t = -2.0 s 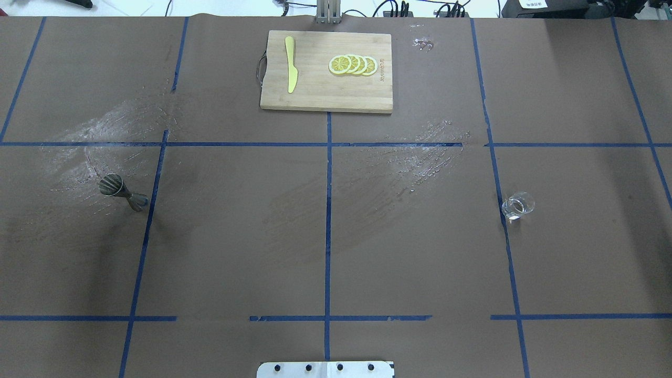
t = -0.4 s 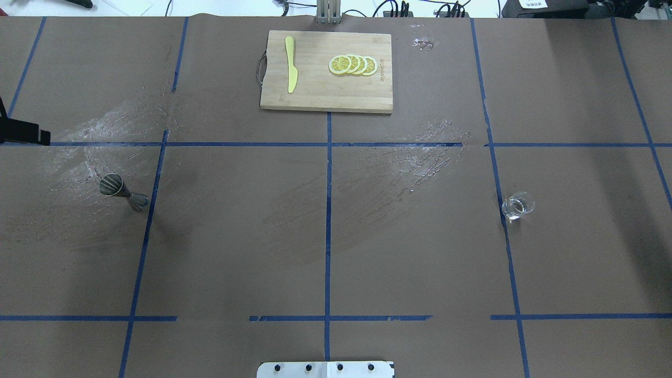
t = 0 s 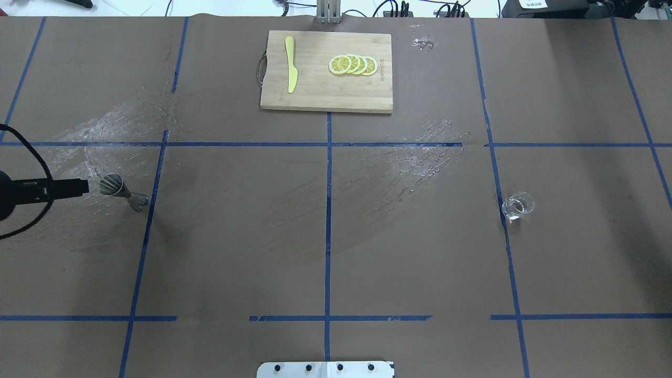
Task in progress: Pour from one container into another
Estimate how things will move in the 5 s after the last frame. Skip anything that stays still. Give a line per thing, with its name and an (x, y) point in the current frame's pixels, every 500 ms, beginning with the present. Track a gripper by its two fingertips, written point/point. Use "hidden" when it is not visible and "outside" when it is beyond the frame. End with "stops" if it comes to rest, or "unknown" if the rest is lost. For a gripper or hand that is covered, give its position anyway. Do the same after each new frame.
steel double-cone jigger: (124, 193) (124, 193) (124, 193) (124, 193) (124, 193) (124, 193) (124, 193) (124, 193) (125, 185) (124, 169) (122, 153)
robot's left gripper: (37, 189)/(85, 186) (81, 236)/(126, 228) (91, 220)/(133, 212) (106, 211)/(147, 204) (103, 206)/(143, 200) (102, 201)/(141, 195) (107, 197)/(144, 191) (110, 190)/(141, 184) (127, 182)/(137, 180) (127, 161)/(137, 160) (124, 146)/(134, 145)
robot's right gripper: outside (671, 100)/outside (645, 140)/outside (615, 166)/(668, 173) (573, 180)/(626, 187) (558, 188)/(611, 193) (554, 193)/(608, 196) (551, 197)/(604, 201) (550, 199)/(603, 203) (544, 204)/(596, 207) (527, 214)/(574, 218)

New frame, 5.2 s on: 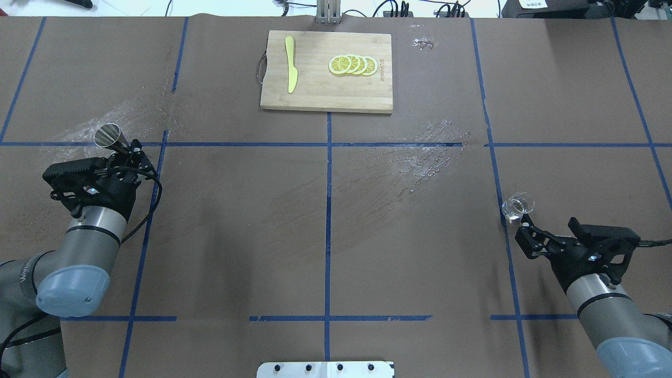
steel double-cone jigger: (122, 147) (125, 146) (125, 146) (125, 146) (125, 146) (125, 146) (129, 144) (132, 144) (186, 142) (234, 142) (277, 157)
small clear glass cup: (518, 206) (518, 206) (518, 206) (518, 206) (518, 206) (518, 206) (513, 200) (509, 192) (490, 177) (473, 163) (449, 151)
robot's left gripper: (127, 143)/(137, 142) (129, 141)/(139, 140) (128, 141)/(138, 141) (127, 141)/(137, 140) (127, 141)/(137, 140) (128, 141)/(138, 140) (132, 140)/(142, 139) (137, 139)/(147, 138) (190, 134)/(200, 135) (253, 144)/(262, 147) (295, 165)/(304, 170)
robot's right gripper: (524, 216)/(568, 219) (513, 215)/(555, 217) (505, 218)/(546, 219) (505, 208)/(545, 209) (496, 201)/(534, 202) (495, 202)/(528, 201) (496, 195)/(518, 193) (492, 187)/(514, 184) (474, 174)/(496, 169) (448, 160)/(469, 152) (422, 153)/(443, 141)

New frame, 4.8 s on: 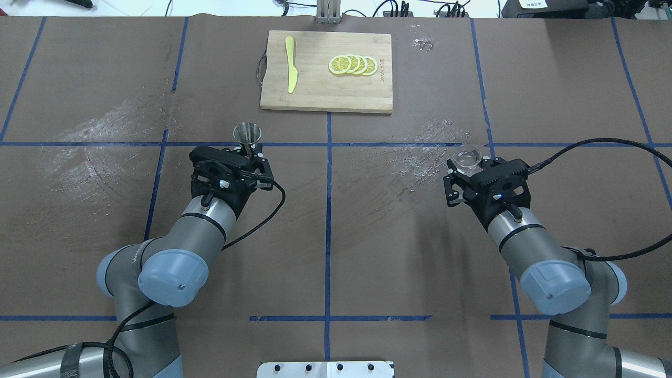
steel double-cone jigger: (252, 145) (304, 169) (322, 173) (335, 173) (348, 173) (354, 174) (355, 174) hidden hidden hidden hidden
small clear glass cup: (466, 158) (431, 144) (415, 142) (403, 142) (390, 141) (386, 140) (383, 138) (382, 136) stops
robot's left gripper: (278, 154)/(287, 158) (309, 172)/(316, 178) (336, 177)/(343, 184) (347, 176)/(354, 183) (352, 175)/(360, 182) (357, 176)/(364, 183) stops
robot's right gripper: (434, 154)/(455, 143) (415, 152)/(436, 138) (394, 146)/(416, 130) (389, 144)/(409, 126) (385, 147)/(402, 125) (383, 148)/(399, 126) (382, 148)/(395, 126) (382, 145)/(393, 121) (386, 139)/(394, 114) (385, 137)/(392, 112) (380, 140)/(389, 116)

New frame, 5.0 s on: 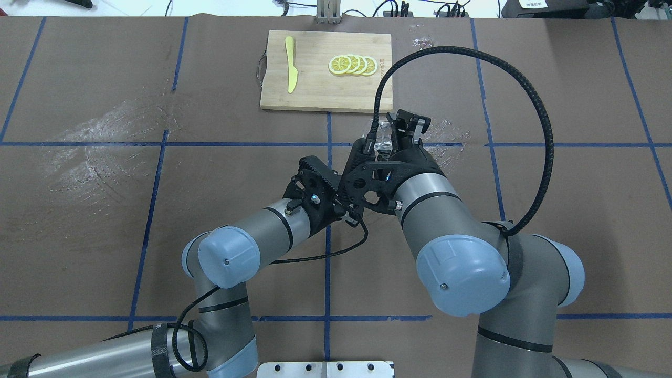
steel double-cone jigger: hidden hidden hidden hidden (274, 135) (202, 130) (128, 130) (119, 156) (109, 183) (114, 190) (119, 195)
small clear glass cup: (382, 132) (376, 129) (408, 128) (446, 126) (487, 133) (519, 141) (532, 145) (542, 152) (552, 160) (551, 172) (549, 183)
robot's left gripper: (360, 176)/(367, 183) (359, 175)/(366, 181) (350, 171)/(358, 178) (332, 156)/(340, 162) (280, 135)/(289, 139) (195, 129)/(204, 132) (129, 127)/(138, 127) (110, 153)/(119, 153) (112, 176)/(121, 175) (120, 184)/(129, 184) (124, 186)/(133, 186)
robot's right gripper: (380, 141)/(389, 116) (372, 139)/(388, 116) (388, 126)/(410, 106) (426, 121)/(453, 108) (470, 140)/(497, 135) (501, 141)/(527, 142) (505, 146)/(529, 150) (515, 156)/(538, 160) (526, 158)/(549, 161) (532, 168)/(555, 171) (527, 180)/(550, 182)

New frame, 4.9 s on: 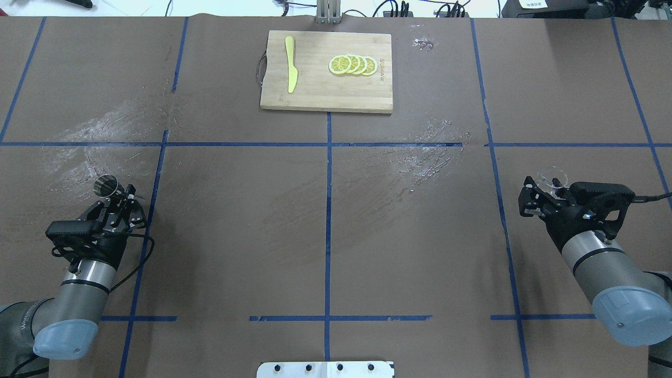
small clear glass cup: (549, 183) (547, 186) (545, 189) (544, 191) (543, 193) (542, 196) (542, 202) (540, 215) (536, 221) (530, 225) (526, 227)
robot's left gripper: (124, 186)/(133, 186) (125, 187)/(134, 187) (125, 189)/(136, 189) (124, 191)/(139, 191) (115, 195)/(148, 195) (111, 207)/(150, 210) (103, 228)/(142, 234) (92, 251)/(130, 260) (91, 255)/(130, 265) stops
robot's right gripper: (527, 179)/(550, 180) (525, 184)/(548, 185) (525, 187)/(548, 187) (524, 187)/(547, 188) (523, 189)/(546, 189) (522, 192)/(545, 192) (522, 200)/(545, 201) (522, 208)/(544, 209) (520, 213)/(541, 214) (513, 217)/(535, 218) (510, 217)/(531, 218)

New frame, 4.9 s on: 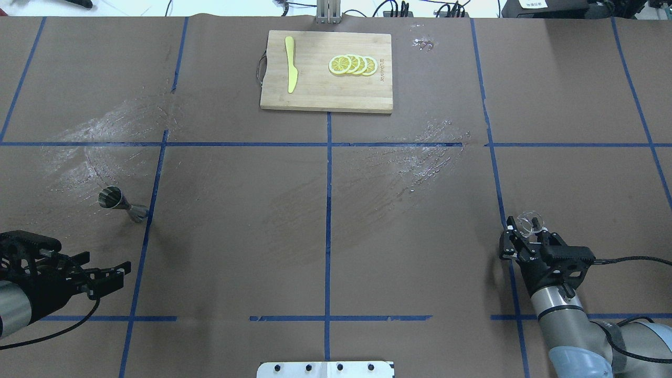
robot's left gripper: (92, 256)/(130, 265) (92, 255)/(130, 265) (92, 255)/(130, 265) (92, 255)/(131, 265) (96, 255)/(134, 265) (101, 263)/(141, 274) (111, 257)/(155, 268) (120, 180)/(169, 198) (119, 119)/(165, 142) (28, 38)/(67, 59) outside
robot's right gripper: (510, 217)/(531, 218) (510, 217)/(531, 218) (507, 218)/(534, 219) (506, 218)/(536, 220) (503, 218)/(542, 220) (513, 237)/(554, 236) (533, 276)/(576, 274) (553, 290)/(605, 290) (567, 222)/(620, 219) (619, 134)/(669, 124) outside

